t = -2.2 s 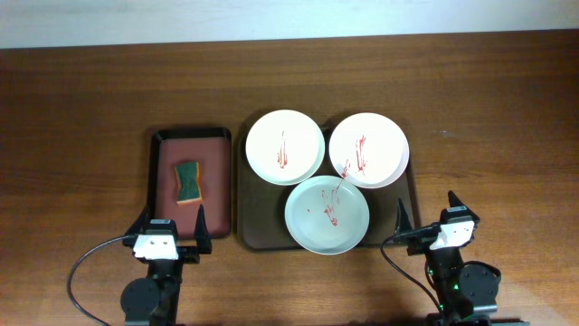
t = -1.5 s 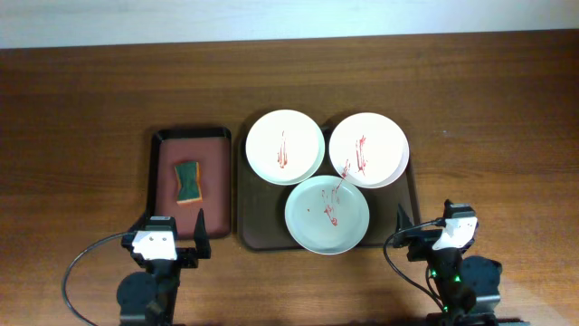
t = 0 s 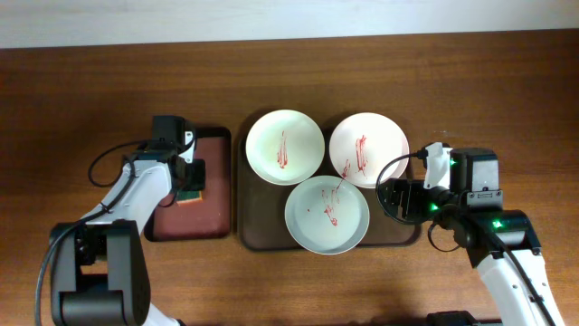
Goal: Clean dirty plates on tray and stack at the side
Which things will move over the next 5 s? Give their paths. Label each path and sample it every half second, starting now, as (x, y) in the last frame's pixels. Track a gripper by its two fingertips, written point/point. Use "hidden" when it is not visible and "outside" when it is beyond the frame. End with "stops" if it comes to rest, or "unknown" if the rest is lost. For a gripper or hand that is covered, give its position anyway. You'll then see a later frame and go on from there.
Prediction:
green and orange sponge: (188, 182) (199, 184) (205, 186) (205, 186) (205, 186) (204, 185) (194, 162) (180, 132) (187, 138) (203, 158) (219, 178)
pale blue plate: (327, 215) (327, 215) (324, 214) (319, 212) (313, 211) stops
robot's left gripper: (177, 178)/(198, 178) (205, 184)/(205, 184) (207, 187)/(207, 187) (207, 187)/(207, 187) (207, 187)/(207, 187) (207, 188)/(207, 188) (181, 146)/(181, 146) (176, 130)/(176, 130) (176, 130)/(176, 130) (180, 141)/(180, 141) (201, 180)/(201, 180)
robot's right gripper: (380, 189)/(420, 189) (379, 199)/(417, 201) (352, 220)/(359, 220) (339, 224)/(353, 223) (347, 217)/(353, 216) (347, 216)/(347, 216) (352, 207)/(353, 207) stops

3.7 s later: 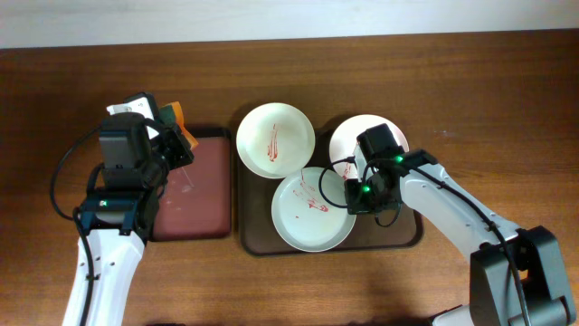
green and orange sponge: (177, 126) (193, 146) (209, 166) (225, 187) (280, 190) (319, 206) (308, 204) (287, 192) (276, 186) (255, 182) (206, 184)
pale blue plate: (313, 209) (313, 209) (313, 209) (313, 209) (313, 218) stops
robot's left gripper: (176, 130)/(176, 130) (176, 130)/(176, 130) (187, 159)/(187, 159) (225, 186)/(225, 186) (263, 171)/(263, 171) (325, 207)/(325, 207) (311, 201)/(311, 201) (281, 183)/(281, 183) (300, 224)/(300, 224) (230, 168)/(230, 168) (192, 177)/(220, 178)
robot's right gripper: (352, 206)/(352, 206) (352, 206)/(352, 206) (352, 206)/(352, 206) (352, 205)/(352, 205) (352, 210)/(353, 210) (350, 216)/(351, 216) stops

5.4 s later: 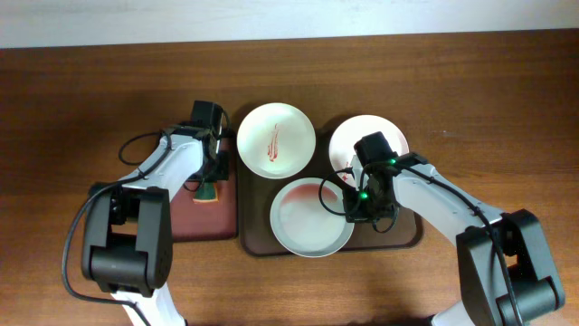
pale blue plate: (312, 217) (316, 217) (320, 217) (323, 208) (328, 165) (354, 152) (415, 159) (463, 164) stops
cream plate: (276, 140) (276, 140) (276, 140) (276, 140) (276, 140) (276, 140) (276, 140) (276, 140) (276, 140) (275, 145) (282, 166)
robot's left gripper: (208, 174)/(208, 174) (197, 184)/(221, 185) (189, 188)/(214, 188) (179, 180)/(220, 179) stops
robot's right gripper: (350, 218)/(350, 218) (350, 218)/(350, 218) (350, 218)/(350, 218) (366, 192)/(366, 192) (357, 162)/(357, 162) (368, 150)/(368, 150) (444, 148)/(444, 148) (485, 170)/(500, 188) (326, 141)/(345, 138) (305, 143)/(320, 140) (327, 181)/(327, 181)

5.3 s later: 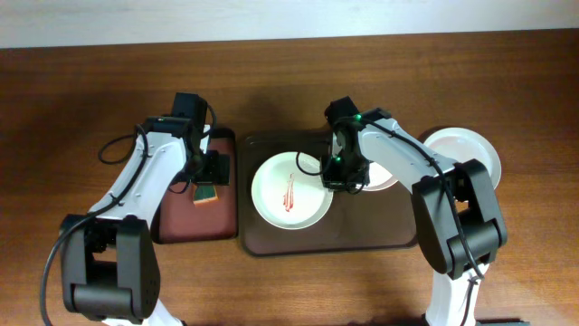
green and orange sponge: (206, 183) (206, 183) (207, 184) (192, 143) (185, 129) (192, 143) (202, 161) (213, 180) (271, 184) (277, 190) (273, 194)
robot's left gripper: (179, 180)/(221, 179) (191, 185)/(217, 178) (201, 181)/(201, 181) (188, 137)/(188, 137) (182, 128)/(182, 128) (182, 128)/(182, 128) (192, 143)/(192, 143) (208, 178)/(208, 178) (276, 180)/(276, 180) (275, 192)/(275, 192) (287, 196)/(287, 196)
robot's right gripper: (329, 190)/(332, 190) (320, 194)/(320, 194) stops

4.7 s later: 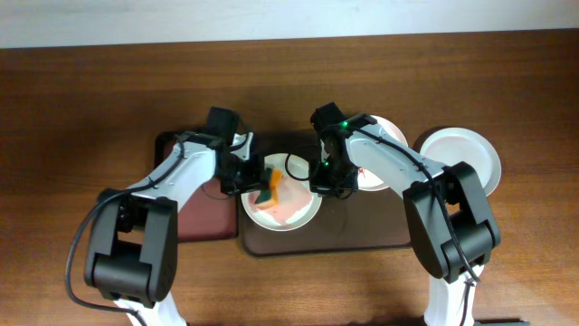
green and orange sponge: (269, 188) (275, 198) (272, 181) (245, 176) (207, 185) (207, 187) (204, 185) stops
cream plate: (281, 192) (281, 194) (282, 194) (284, 193) (286, 191) (287, 191) (288, 191) (294, 174) (302, 153) (309, 132) (384, 133)
robot's left gripper: (265, 186)/(265, 186) (270, 196)/(270, 196) (292, 180)/(292, 180) (248, 172)/(248, 172) (190, 185)/(215, 183) (204, 170)/(208, 170) (205, 192)/(205, 192) (184, 197)/(224, 193) stops
robot's right gripper: (320, 195)/(320, 195) (320, 195)/(320, 195) (320, 195)/(320, 195) (321, 195)/(321, 195) (323, 189)/(325, 189) (324, 190)/(325, 190) (325, 191)/(325, 191) (351, 145)/(351, 145) (337, 134)/(337, 134) (339, 132)/(340, 132) (443, 123)/(443, 123)

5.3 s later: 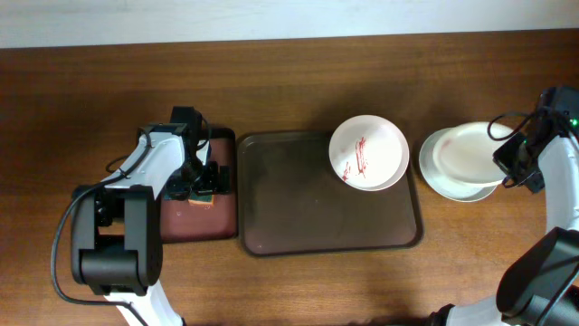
green and orange sponge: (203, 185) (203, 185) (203, 185) (203, 185) (203, 185) (203, 186) (194, 154) (182, 120) (178, 118) (181, 122) (195, 149)
cream plate: (475, 154) (460, 163) stops
pinkish white plate: (369, 153) (362, 156) (346, 162) (330, 168) (321, 171) stops
robot's left gripper: (184, 197)/(224, 192) (184, 197)/(224, 192) (184, 197)/(224, 193) (184, 197)/(224, 193) (193, 188)/(216, 186) (201, 183)/(208, 182) (199, 155)/(199, 155) (180, 119)/(180, 119) (178, 118)/(178, 118) (177, 116)/(177, 116) (196, 149)/(196, 149)
robot's right gripper: (513, 174)/(514, 174) (416, 134)/(435, 136) (385, 159)/(393, 159) (356, 174)/(362, 175) (356, 172)/(357, 172) stops

